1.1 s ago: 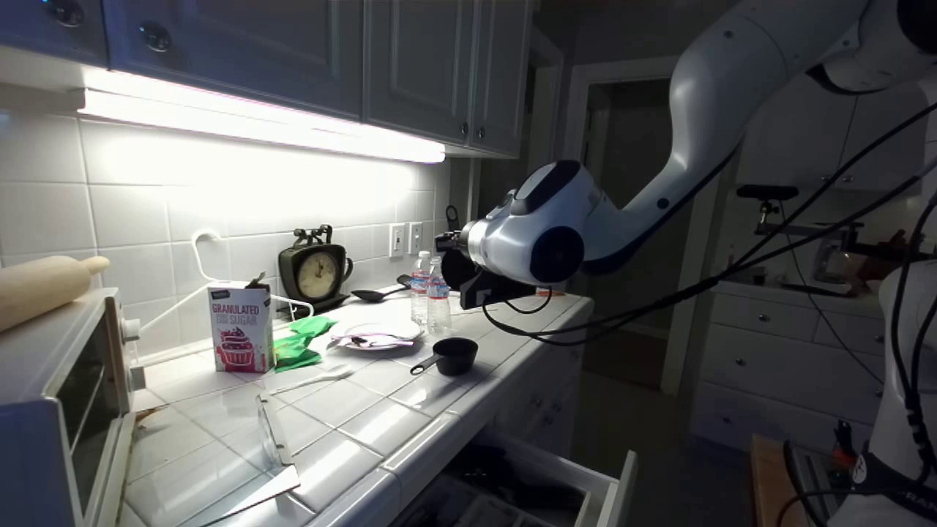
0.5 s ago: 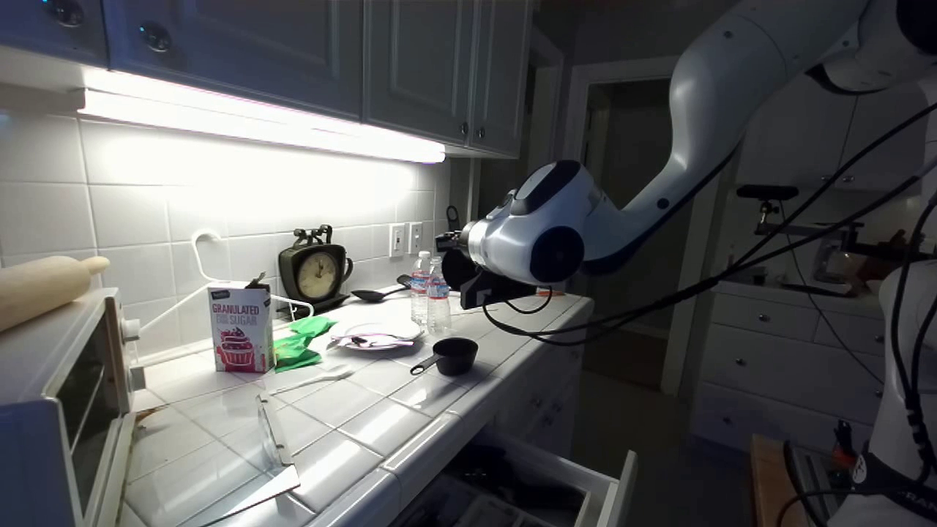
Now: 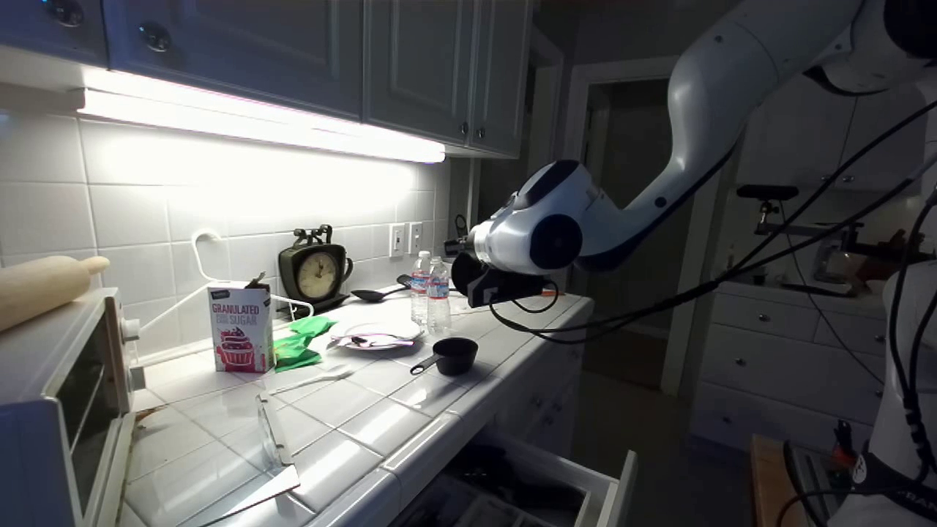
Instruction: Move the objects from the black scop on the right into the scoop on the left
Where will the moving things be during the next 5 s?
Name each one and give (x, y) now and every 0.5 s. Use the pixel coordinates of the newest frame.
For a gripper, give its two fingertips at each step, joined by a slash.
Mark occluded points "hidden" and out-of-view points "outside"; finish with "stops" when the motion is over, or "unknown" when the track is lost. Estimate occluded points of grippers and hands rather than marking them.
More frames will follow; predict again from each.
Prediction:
black measuring scoop: (467, 266) (482, 277) (496, 287) (506, 297) (512, 307) (508, 314) (506, 321) (504, 326) (498, 334) (493, 340) (490, 341)
gripper: (465, 243)/(456, 244) (478, 254)/(469, 256) (491, 266)/(482, 268) (503, 279)/(494, 281) (503, 290)/(495, 292) (499, 298)/(491, 299) (497, 307)/(489, 308) (497, 312)/(489, 313) (493, 320)/(485, 320) (490, 326)/(481, 326) (493, 325)/(475, 324)

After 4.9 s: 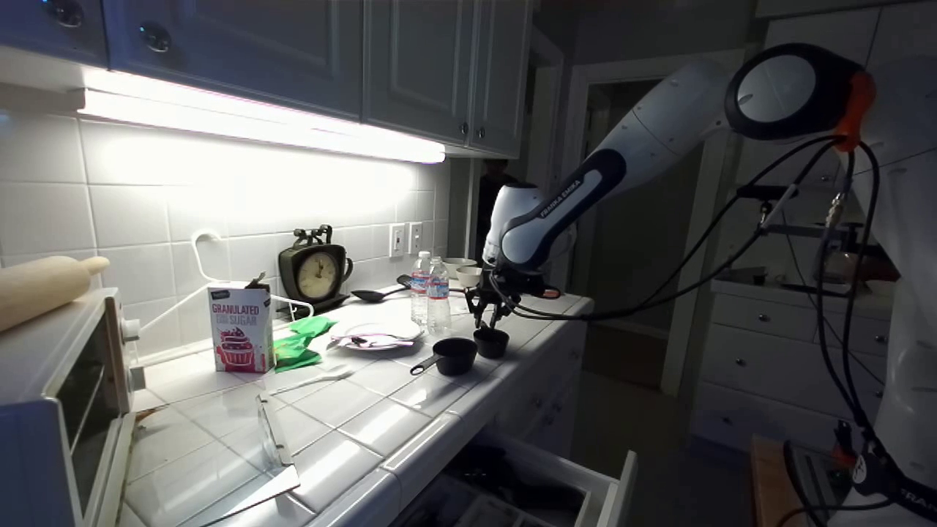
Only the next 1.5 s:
gripper: (491, 326)/(478, 325) (497, 319)/(467, 316) (506, 301)/(471, 301) (511, 281)/(478, 284)

